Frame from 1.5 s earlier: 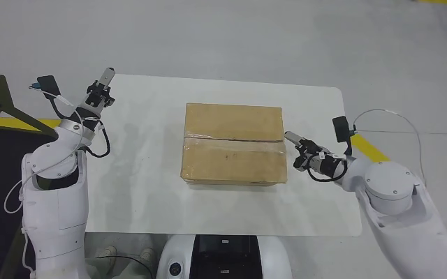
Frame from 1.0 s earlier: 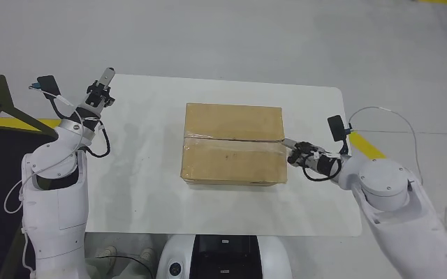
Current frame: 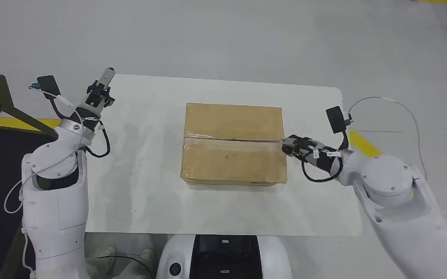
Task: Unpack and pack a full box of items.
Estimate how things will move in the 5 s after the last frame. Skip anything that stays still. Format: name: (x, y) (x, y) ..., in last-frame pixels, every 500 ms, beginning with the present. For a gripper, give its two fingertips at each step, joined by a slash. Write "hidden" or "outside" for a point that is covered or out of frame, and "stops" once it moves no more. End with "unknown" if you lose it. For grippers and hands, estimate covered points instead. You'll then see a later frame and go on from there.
robot's right gripper: (282, 139)/(282, 140) (290, 129)/(290, 129) (292, 137)/(292, 137) (292, 139)/(292, 140) (292, 141)/(292, 141) (292, 134)/(300, 147) (305, 131)/(306, 132) (278, 127)/(278, 127) (264, 127)/(264, 128) (264, 138)/(264, 139) (274, 139)/(274, 139)

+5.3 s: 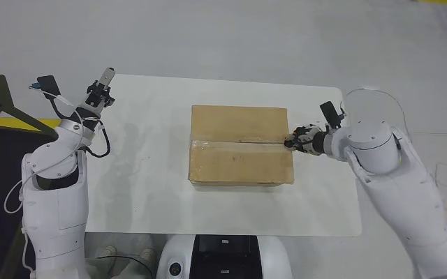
robot's right gripper: (285, 138)/(286, 138) (283, 131)/(283, 131) (229, 136)/(229, 136) (197, 139)/(197, 139) (186, 138)/(186, 138) (184, 138)/(184, 138) (195, 134)/(195, 135) (206, 139)/(206, 139) (224, 138)/(224, 139) (243, 138)/(243, 138) (261, 142)/(261, 142)

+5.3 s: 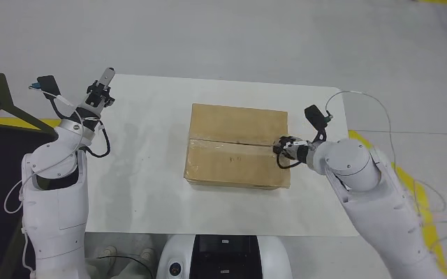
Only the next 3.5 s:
robot's right gripper: (274, 142)/(274, 142) (285, 142)/(285, 142) (290, 140)/(290, 140) (284, 142)/(284, 142) (288, 140)/(288, 140) (317, 113)/(317, 114) (326, 84)/(326, 85) (336, 75)/(335, 78)

